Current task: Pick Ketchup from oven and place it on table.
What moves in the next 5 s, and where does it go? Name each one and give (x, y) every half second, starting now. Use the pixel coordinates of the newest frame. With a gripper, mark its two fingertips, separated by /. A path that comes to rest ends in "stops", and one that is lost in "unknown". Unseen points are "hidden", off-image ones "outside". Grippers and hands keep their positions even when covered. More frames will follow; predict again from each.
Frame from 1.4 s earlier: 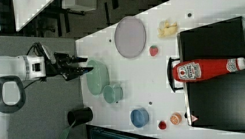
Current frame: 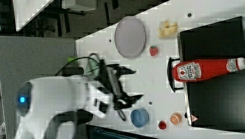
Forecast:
red plush ketchup bottle: (207, 69) (207, 70) (207, 70) (180, 65) (134, 55) (99, 50) (111, 66) (130, 70) (150, 73) stops
robot gripper: (136, 72)/(144, 95) (158, 69)/(163, 92) (180, 67)/(183, 89) (164, 63)/(168, 83) (122, 57)/(130, 74) (92, 55)/(102, 69) (106, 67)/(114, 78) (122, 70)/(130, 81) (139, 71)/(146, 83) (110, 65)/(119, 79) (94, 62)/(104, 77)

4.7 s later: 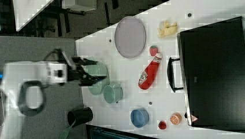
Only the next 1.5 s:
robot gripper: (97, 62)/(107, 77) (91, 63)/(101, 78) (85, 63)/(95, 79) (79, 64)/(89, 79)

